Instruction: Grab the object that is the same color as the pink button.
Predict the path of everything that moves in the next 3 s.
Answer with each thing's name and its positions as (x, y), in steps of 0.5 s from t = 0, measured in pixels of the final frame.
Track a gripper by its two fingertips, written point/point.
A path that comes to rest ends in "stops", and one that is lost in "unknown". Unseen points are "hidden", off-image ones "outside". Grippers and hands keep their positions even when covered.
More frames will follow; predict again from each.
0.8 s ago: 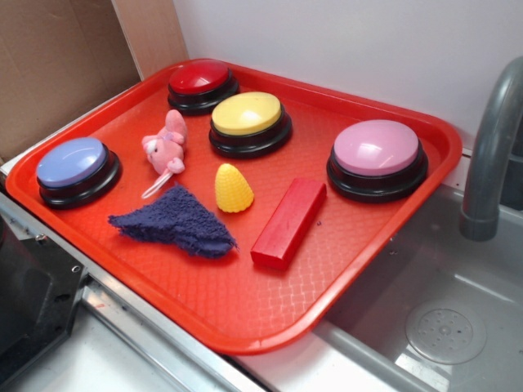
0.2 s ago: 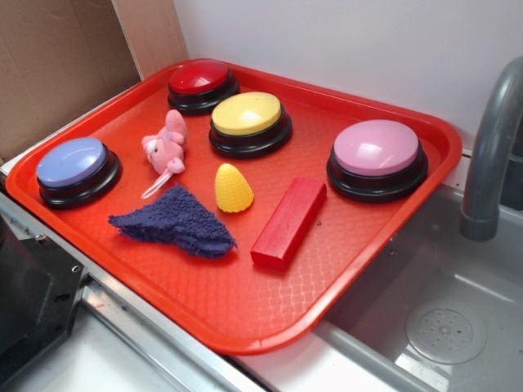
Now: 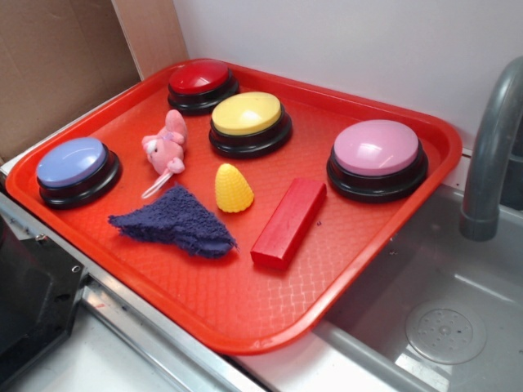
pink plush bunny: (166, 149) (166, 149) (166, 149) (165, 148) (165, 148) (159, 120) (155, 103)
robot's right gripper: outside (93, 74)/(160, 70) (128, 123)/(185, 129) (148, 160)/(200, 166) (158, 165)/(195, 168) (164, 163)/(196, 168) (143, 97)/(174, 105)

